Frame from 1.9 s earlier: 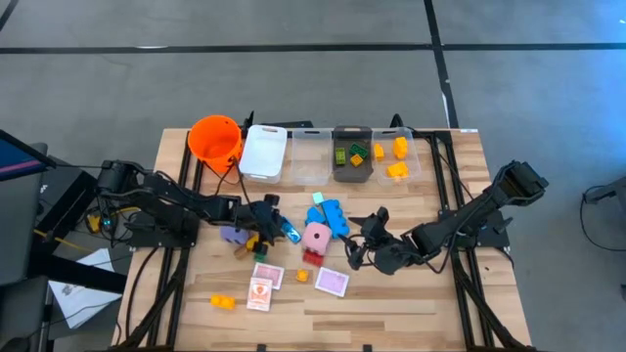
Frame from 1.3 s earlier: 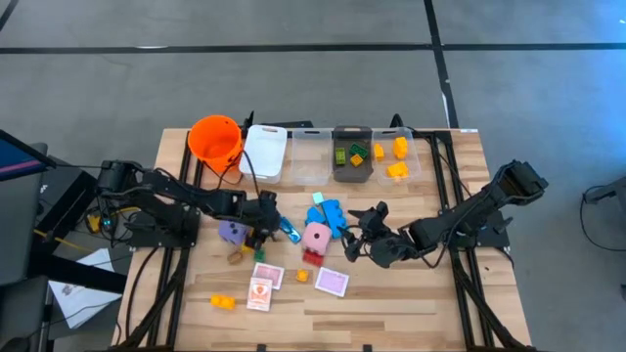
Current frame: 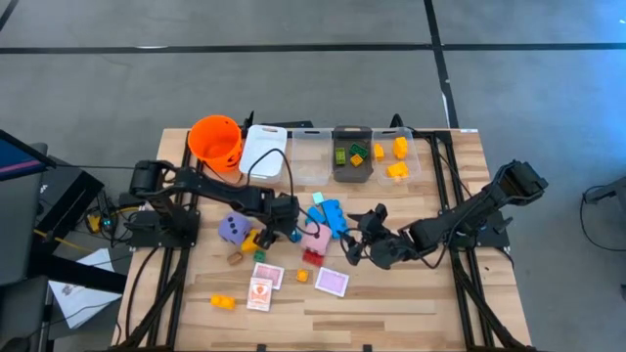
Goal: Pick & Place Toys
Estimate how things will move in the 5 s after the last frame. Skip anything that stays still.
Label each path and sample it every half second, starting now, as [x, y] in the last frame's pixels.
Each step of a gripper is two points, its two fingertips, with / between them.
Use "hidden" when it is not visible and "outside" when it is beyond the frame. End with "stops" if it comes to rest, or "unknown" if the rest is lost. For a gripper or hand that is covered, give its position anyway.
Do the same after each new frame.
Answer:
narrow blue brick: [290, 231] [288, 232] [287, 232] [298, 206] [298, 214] [300, 221] [303, 224] [309, 224] [313, 229] [322, 210] [331, 186]
robot's left gripper: [286, 223]/[277, 238] [279, 226]/[274, 236] [278, 227]/[274, 234] [292, 200]/[290, 208] [292, 215]/[290, 223] [292, 220]/[290, 228] [298, 224]/[296, 231] [302, 225]/[301, 232] [307, 229]/[305, 237] [309, 229]/[307, 237] [311, 216]/[306, 234]
robot's right gripper: [337, 230]/[347, 216] [337, 231]/[347, 216] [337, 231]/[347, 216] [336, 230]/[346, 216] [332, 239]/[336, 220] [324, 226]/[326, 209] [322, 236]/[321, 218] [321, 237]/[321, 219] [322, 237]/[321, 219] [321, 238]/[320, 228] [322, 228]/[322, 225]

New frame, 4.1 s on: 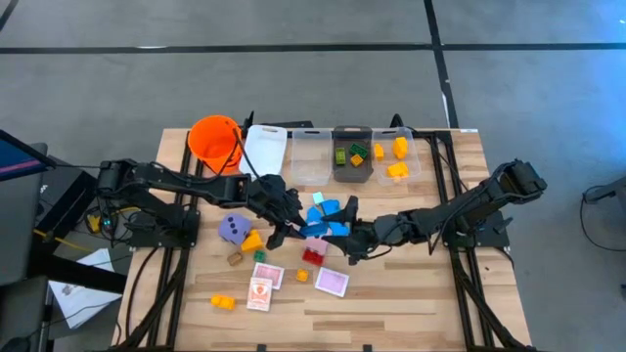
narrow blue brick: [314, 230] [324, 205] [333, 181] [344, 161] [352, 162] [353, 167] stops
pink foam die: [316, 238] [316, 238] [316, 238] [316, 238] [316, 238] [316, 238] [316, 238] [316, 237] [315, 236] [310, 234] [291, 225]
robot's left gripper: [307, 229]/[305, 237] [308, 230]/[306, 237] [308, 207]/[304, 227] [281, 162]/[286, 183] [281, 165]/[286, 184] [285, 175]/[287, 194] [298, 214]/[296, 233] [325, 229]/[324, 243] [334, 245]/[334, 246] [339, 247]/[339, 247] [300, 222]/[300, 222]
robot's right gripper: [322, 238]/[320, 220] [321, 237]/[320, 230] [324, 216]/[324, 213] [348, 159]/[350, 158] [352, 157]/[359, 152] [339, 185]/[349, 172] [340, 232]/[349, 220] [343, 223]/[354, 213] [346, 220]/[357, 209] [358, 214]/[371, 204] [364, 212]/[378, 203]

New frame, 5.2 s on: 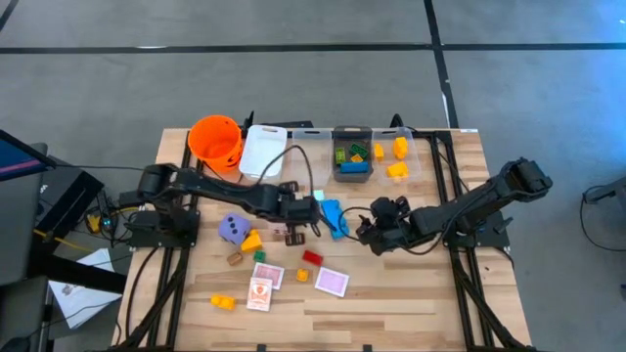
large blue block: [335, 218] [335, 218] [335, 218] [335, 218] [335, 218] [335, 218] [335, 218] [334, 217] [333, 216] [346, 205] [369, 188]
robot's left gripper: [301, 215]/[301, 215] [294, 200]/[294, 200] [279, 206]/[279, 206] [267, 229]/[267, 229] stops
robot's right gripper: [359, 215]/[372, 206] [353, 234]/[365, 223] [335, 263]/[347, 250] [350, 249]/[357, 246] [338, 247]/[350, 240] [325, 241]/[346, 230] [327, 236]/[349, 227] [328, 238]/[349, 230] [331, 234]/[346, 229] [330, 230]/[346, 223] [360, 201]/[377, 200]

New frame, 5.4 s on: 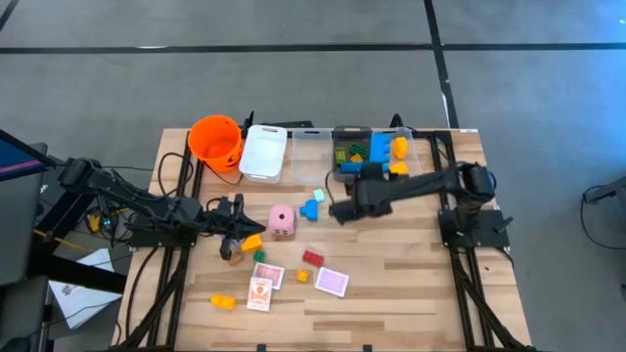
lilac card deck: [332, 282] [332, 282] [332, 282] [332, 282] [332, 282] [332, 282] [332, 282] [332, 282] [332, 282] [332, 282] [318, 280]
robot's left gripper: [266, 229]/[266, 229] [265, 230]/[265, 230] [265, 230]/[265, 230] [263, 240]/[263, 240] [260, 248]/[260, 248] stops
robot's right gripper: [370, 172]/[387, 170] [380, 163]/[401, 159] [364, 181]/[386, 172] [324, 277]/[340, 256] [320, 299]/[331, 275] [325, 294]/[334, 269] [324, 290]/[333, 265] [326, 290]/[334, 264] [330, 293]/[338, 267] [332, 296]/[340, 272] [317, 296]/[322, 276]

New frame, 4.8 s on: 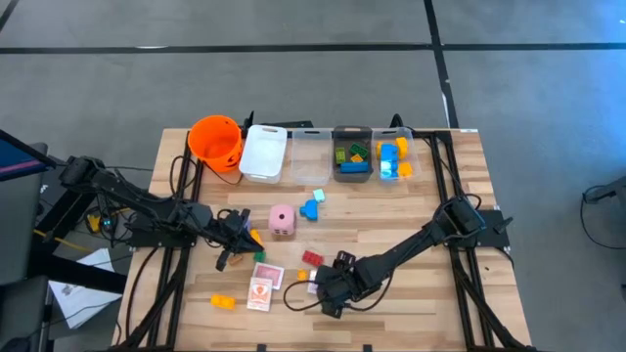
lilac card deck: [324, 283] [309, 277] [296, 229] [310, 207] [312, 173] [308, 159] stops
robot's left gripper: [263, 251]/[263, 251] [265, 222]/[265, 222] [267, 213]/[267, 213] [246, 194]/[246, 194] [241, 192]/[241, 192] [243, 194]/[243, 194] [243, 194]/[243, 194] [243, 194]/[243, 194] [243, 193]/[243, 193] [246, 194]/[246, 194] [250, 198]/[250, 198]
robot's right gripper: [323, 294]/[329, 275] [308, 287]/[314, 267] [289, 233]/[300, 215] [310, 213]/[325, 199] [309, 184]/[324, 171] [306, 138]/[321, 128] [304, 149]/[323, 135] [302, 169]/[313, 154] [299, 231]/[305, 211] [272, 268]/[277, 246] [273, 280]/[277, 259]

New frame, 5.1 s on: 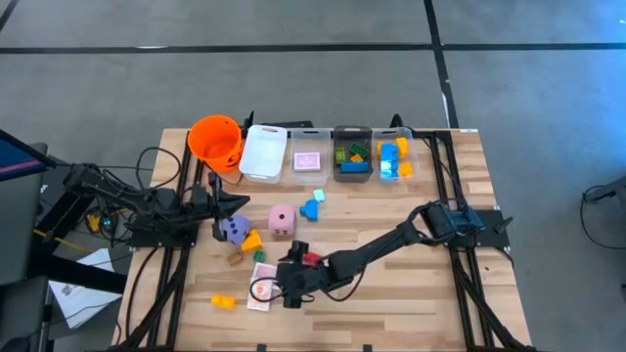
red and white card box: [259, 294] [259, 294] [259, 294] [259, 294] [259, 294] [259, 294] [255, 298] [245, 312] stops

